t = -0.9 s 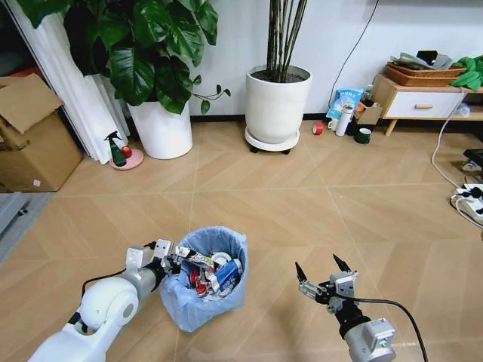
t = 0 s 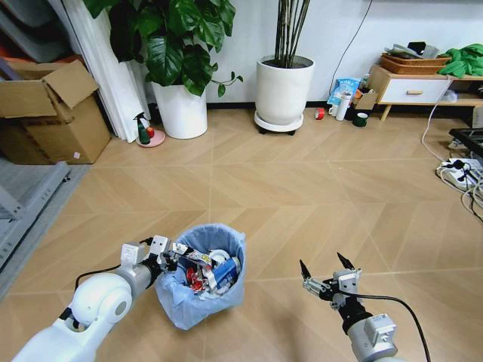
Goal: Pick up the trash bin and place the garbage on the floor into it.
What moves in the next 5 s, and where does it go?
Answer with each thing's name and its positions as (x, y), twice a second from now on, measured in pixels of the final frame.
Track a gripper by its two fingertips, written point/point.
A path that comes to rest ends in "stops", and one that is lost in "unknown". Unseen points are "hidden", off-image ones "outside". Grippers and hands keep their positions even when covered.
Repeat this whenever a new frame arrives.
trash bin with blue liner: (201, 275) (203, 273) (204, 275) (203, 276) (192, 275) (178, 273) (168, 273) (162, 274) stops
robot's left gripper: (182, 250)/(182, 250) (185, 249)/(185, 249) (186, 250)/(186, 250) (185, 251)/(185, 251) (184, 255)/(184, 255) (169, 255)/(169, 255) (135, 257)/(135, 257) (134, 263)/(134, 263) (130, 262)/(138, 260) (117, 251)/(140, 244) (83, 221)/(121, 215)
robot's right gripper: (334, 254)/(303, 262) (329, 257)/(299, 264) (330, 259)/(299, 266) (329, 260)/(299, 267) (327, 261)/(296, 268) (333, 261)/(301, 267) (332, 263)/(300, 269) (334, 263)/(302, 268) (332, 264)/(301, 270) (333, 265)/(301, 269) (364, 248)/(331, 247)

